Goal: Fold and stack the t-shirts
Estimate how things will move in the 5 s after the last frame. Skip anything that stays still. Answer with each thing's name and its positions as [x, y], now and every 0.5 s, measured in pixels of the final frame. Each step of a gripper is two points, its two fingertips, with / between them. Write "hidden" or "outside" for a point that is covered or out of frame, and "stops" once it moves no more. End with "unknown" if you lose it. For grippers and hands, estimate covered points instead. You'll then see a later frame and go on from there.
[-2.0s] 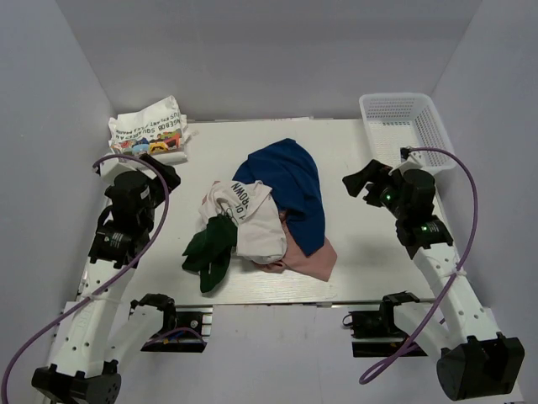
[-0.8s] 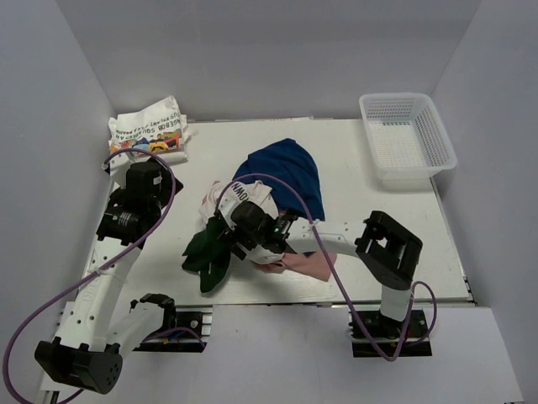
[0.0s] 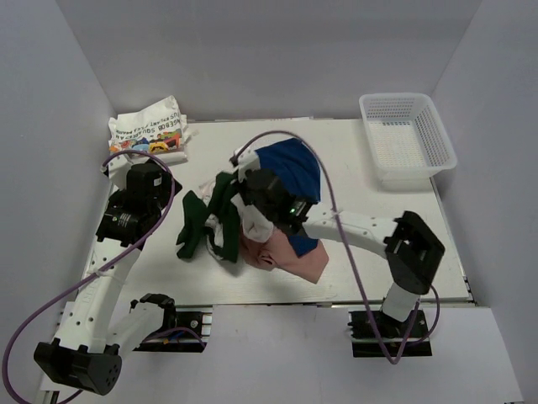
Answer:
green and white t-shirt: [227, 215] [267, 164] [379, 95] [419, 110] [398, 132] [392, 138] [394, 135] [394, 135] [394, 135] [395, 134] [400, 131]
robot's left gripper: [147, 203]/[170, 181] [146, 204]/[169, 182] [142, 204]/[165, 182] [145, 207]/[169, 186] [146, 208]/[169, 188] [152, 211]/[176, 192] [154, 211]/[178, 193] [157, 209]/[181, 191] stops
robot's right gripper: [240, 180]/[240, 180] [314, 74]/[314, 74] outside outside [410, 95]/[438, 98] [352, 128]/[374, 110] [345, 173]/[355, 150] [361, 174]/[364, 151] [369, 157]/[369, 153] [366, 139]/[366, 139] [419, 87]/[419, 87]

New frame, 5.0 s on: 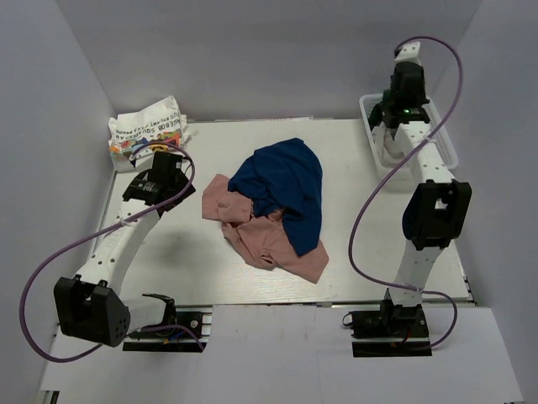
dark blue t-shirt: [284, 186] [284, 186] [284, 186] [284, 186] [285, 179] [286, 167] [342, 111] [413, 85] [417, 119] [409, 138] [409, 138]
robot's left gripper: [159, 208]/[184, 191] [158, 207]/[183, 190] [160, 202]/[185, 184] [164, 203]/[188, 186] [165, 203]/[189, 185] [164, 202]/[189, 185] [162, 202]/[187, 184] [159, 205]/[183, 188] [157, 198]/[183, 181] [162, 189]/[188, 174] [188, 195]/[213, 184]
robot's right gripper: [423, 91]/[423, 91] [398, 138]/[424, 138] [340, 101]/[367, 95] [305, 165]/[327, 162] [299, 174]/[318, 170] [305, 137]/[305, 137] [377, 25]/[377, 25] outside [434, 90]/[434, 90] [399, 119]/[424, 128] [333, 152]/[357, 152]

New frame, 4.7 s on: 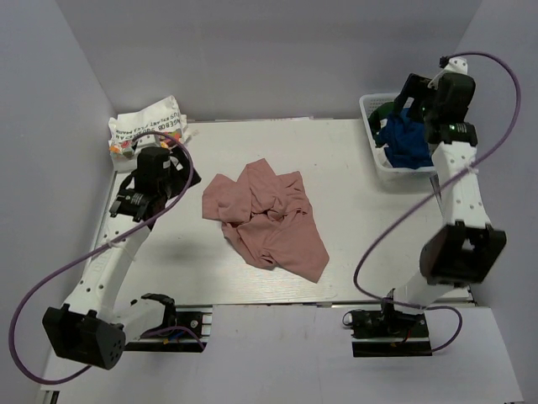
pink Mario t-shirt: [266, 221] [266, 221] [266, 221] [264, 206] [259, 175] [265, 190] [276, 205] [278, 195] [279, 193] [282, 199] [282, 199]
robot's left gripper: [169, 186]/[195, 172] [199, 202]/[222, 191] [224, 210]/[227, 208] [219, 185]/[219, 185] [156, 131]/[156, 131] [158, 122]/[158, 122] [190, 194]/[214, 182] [211, 220]/[235, 211] [213, 220]/[237, 211] [202, 210]/[228, 200] [211, 241]/[237, 232]
robot's right gripper: [395, 101]/[423, 108] [314, 186]/[337, 185] [296, 216]/[318, 213] [310, 205]/[310, 205] [359, 127]/[359, 127] [368, 119]/[368, 119] [333, 192]/[360, 193] [316, 193]/[340, 192] [307, 211]/[330, 210] [317, 222]/[342, 219] [328, 234]/[354, 237]

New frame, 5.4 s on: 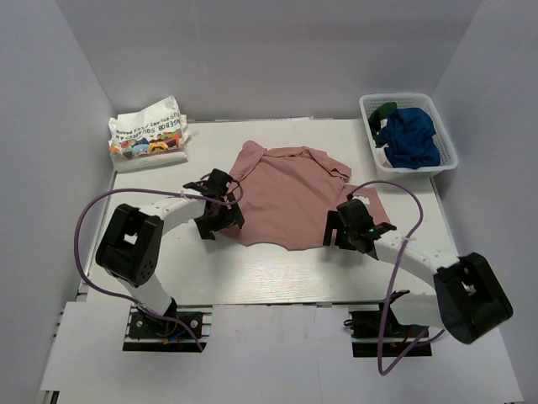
pink Mario t-shirt: [282, 199] [282, 198] [277, 177] [266, 185] [252, 215] [261, 223] [280, 231] [282, 232] [281, 229] [261, 210] [252, 210]
robot's left gripper: [216, 237]/[240, 227] [229, 222]/[229, 222] [223, 165]/[223, 165] [183, 104]/[183, 104] [80, 115]/[80, 115] [216, 96]/[216, 96] [219, 163]/[243, 156] [227, 208]/[251, 201] [231, 201]/[254, 193] [245, 152]/[265, 146] [234, 162]/[257, 159]
robot's right gripper: [327, 239]/[352, 242] [334, 226]/[334, 226] [341, 180]/[341, 180] [374, 126]/[374, 126] [412, 150]/[412, 150] [337, 124]/[337, 124] [315, 174]/[338, 177] [307, 183]/[330, 183] [315, 205]/[339, 206] [271, 265]/[290, 254] [256, 257]/[275, 240]

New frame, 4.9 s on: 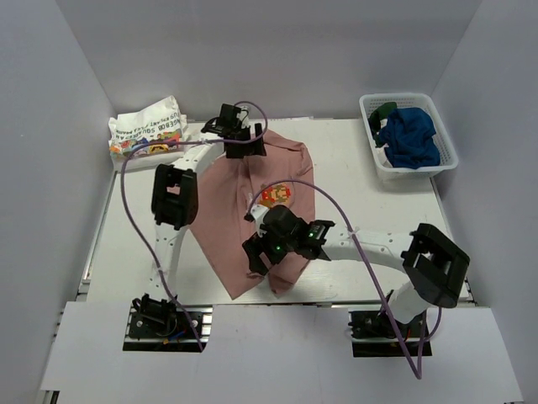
pink Mario t-shirt: [252, 210] [251, 210] [247, 213] [241, 222] [240, 222] [241, 222] [247, 221] [252, 221] stops
robot's left gripper: [244, 156]/[265, 154] [219, 213]/[242, 205] [208, 236]/[231, 224] [166, 220]/[188, 207] [201, 210]/[223, 198] [207, 224]/[228, 212] [203, 222]/[224, 209] [202, 221]/[223, 209] [199, 222]/[222, 211] [196, 223]/[219, 212] [195, 222]/[218, 211]
robot's right gripper: [250, 268]/[267, 250] [268, 252]/[289, 237] [278, 254]/[298, 243] [277, 268]/[295, 255] [280, 244]/[301, 230] [306, 243]/[312, 240] [348, 239]/[360, 242] [338, 227]/[364, 231] [296, 183]/[320, 180] [327, 178]/[346, 178] [322, 173]/[346, 173]

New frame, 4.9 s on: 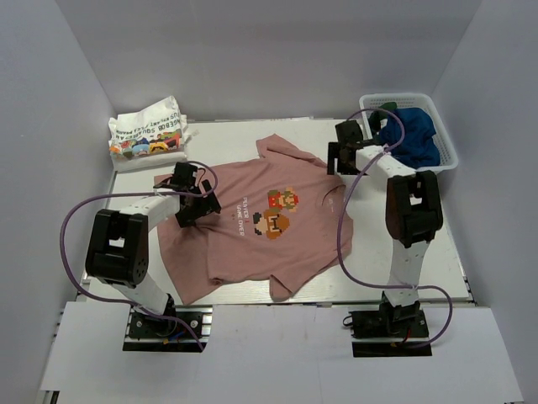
pink Mario t-shirt: [255, 220] [255, 220] [260, 230] [264, 239] [266, 241] [266, 241] [267, 238] [267, 236] [267, 236] [276, 217] [281, 187]
robot's left gripper: [195, 223]/[218, 211] [187, 211]/[211, 200] [190, 219]/[213, 208] [196, 223]/[220, 212] [195, 211]/[218, 201] [193, 210]/[216, 200] [190, 210]/[213, 200] [192, 200]/[216, 191] [184, 218]/[209, 209] [199, 188]/[223, 181] [214, 153]/[236, 148]
robot's right gripper: [335, 174]/[360, 174] [303, 189]/[325, 187] [313, 225]/[336, 228] [321, 233]/[347, 233] [293, 177]/[315, 166] [296, 167]/[304, 162] [331, 151]/[335, 150] [314, 154]/[338, 148] [310, 211]/[333, 208] [328, 190]/[351, 193] [331, 158]/[353, 158]

